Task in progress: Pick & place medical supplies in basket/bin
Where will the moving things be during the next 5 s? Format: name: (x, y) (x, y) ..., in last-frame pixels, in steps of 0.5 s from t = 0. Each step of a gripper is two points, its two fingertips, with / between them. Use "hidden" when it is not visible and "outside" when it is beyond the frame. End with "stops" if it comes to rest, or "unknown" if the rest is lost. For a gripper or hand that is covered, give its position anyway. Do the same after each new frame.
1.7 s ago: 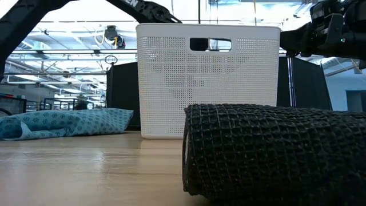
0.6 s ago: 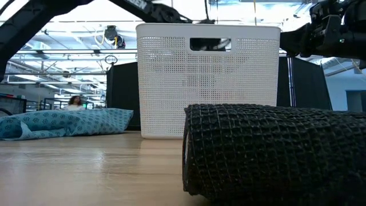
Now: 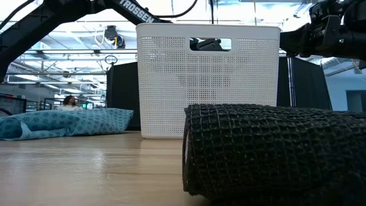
robot's left gripper: (221, 129)/(220, 129) (225, 103)/(225, 105) (184, 38)/(181, 36) (149, 36)/(149, 36) (134, 62)/(134, 62) (134, 61)/(134, 61) (135, 57)/(135, 56) (136, 53)/(136, 53) (136, 49)/(136, 48) (137, 45)/(137, 45) (137, 45)/(137, 45)
robot's right gripper: (269, 54)/(269, 54) (269, 54)/(269, 54) (269, 53)/(269, 53) (271, 49)/(271, 49) (271, 50)/(271, 50) (276, 11)/(276, 11) outside outside (237, 77)/(233, 90) (248, 111)/(244, 121) (276, 159)/(265, 157)

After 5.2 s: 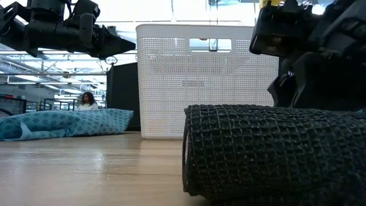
white gauze roll: hidden (253, 30) hidden hidden (299, 11) hidden hidden hidden hidden hidden hidden
robot's left gripper: (137, 45)/(137, 45) (137, 46)/(137, 46) (136, 52)/(136, 51) (135, 60)/(135, 59) (135, 60)/(135, 60) (135, 60)/(135, 59) (135, 57)/(135, 57) (135, 58)/(135, 58) (133, 67)/(133, 67) (133, 70)/(132, 70) (133, 72)/(133, 72)
robot's right gripper: (275, 159)/(265, 156) (256, 83)/(246, 91) outside outside (306, 8)/(294, 18) (304, 2)/(293, 12) outside (205, 29)/(206, 32) (204, 83)/(200, 80) (209, 105)/(205, 102) (212, 127)/(208, 125)

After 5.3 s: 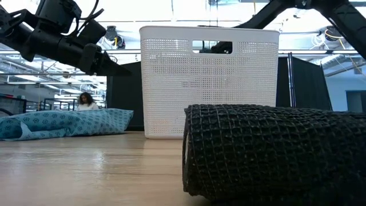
robot's left gripper: (133, 73)/(133, 73) (133, 73)/(133, 73) (133, 73)/(133, 73) (133, 73)/(133, 73) (132, 77)/(132, 76) (132, 77)/(132, 76) (129, 83)/(130, 82) (130, 82)/(130, 81) (120, 62)/(119, 60) outside (243, 23)/outside
robot's right gripper: (211, 124)/(207, 121) (214, 103)/(210, 96) (222, 9)/(221, 10) (252, 15)/(252, 15) (272, 41)/(272, 41) (273, 60)/(273, 60) (274, 63)/(274, 63) (276, 63)/(276, 63) stops

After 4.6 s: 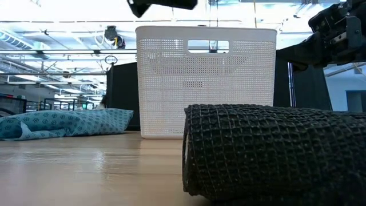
green bandage roll: hidden hidden hidden (287, 100) hidden hidden hidden (119, 41) hidden hidden hidden
robot's left gripper: (195, 1)/outside (247, 39)/outside (262, 129)/(249, 104) (259, 147)/(252, 137) (208, 27)/(204, 23) outside (119, 31)/(119, 30) (119, 44)/(121, 42) (170, 17)/(171, 17) (212, 68)/(212, 68) (217, 100)/(217, 100)
robot's right gripper: (277, 64)/(277, 64) (278, 65)/(278, 65) (278, 68)/(278, 68) (278, 70)/(278, 70) (279, 71)/(279, 71) (279, 71)/(279, 71) (277, 64)/(277, 64) (277, 62)/(277, 62) (277, 56)/(277, 56) (277, 58)/(277, 58) (277, 61)/(277, 61)

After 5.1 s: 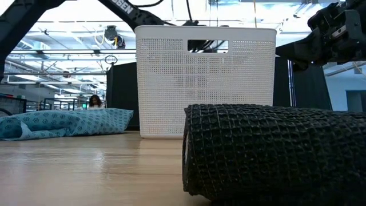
robot's left gripper: (217, 105)/(217, 105) (215, 126)/(213, 126) (214, 128)/(212, 130) (214, 103)/(211, 107) (172, 23)/(168, 19) (140, 34)/(140, 34) (121, 49)/(121, 48) stops
robot's right gripper: (277, 61)/(277, 61) (277, 61)/(277, 61) (277, 63)/(277, 63) (277, 64)/(277, 64) (277, 65)/(277, 65) (278, 68)/(278, 68) (278, 66)/(278, 66) (282, 51)/(282, 51) outside outside outside

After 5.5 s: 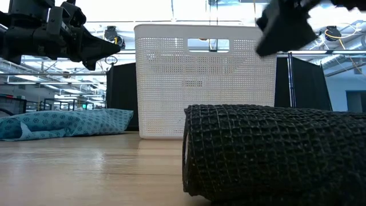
black bandage roll: (286, 156) (286, 156) (286, 156) (291, 145) (294, 136) (293, 150) (292, 157) (292, 157) (292, 157) (295, 155) (312, 141)
robot's left gripper: (121, 47)/(121, 47) (121, 48)/(120, 46) (121, 48)/(120, 46) (121, 49)/(120, 47) (121, 49)/(120, 47) (121, 49)/(120, 47) (121, 52)/(120, 50) (120, 53)/(119, 51) (119, 57)/(118, 55) stops
robot's right gripper: outside/(260, 56) outside/(285, 102) (352, 27)/(269, 94) outside/(279, 179) outside/(282, 147) outside outside outside outside outside outside

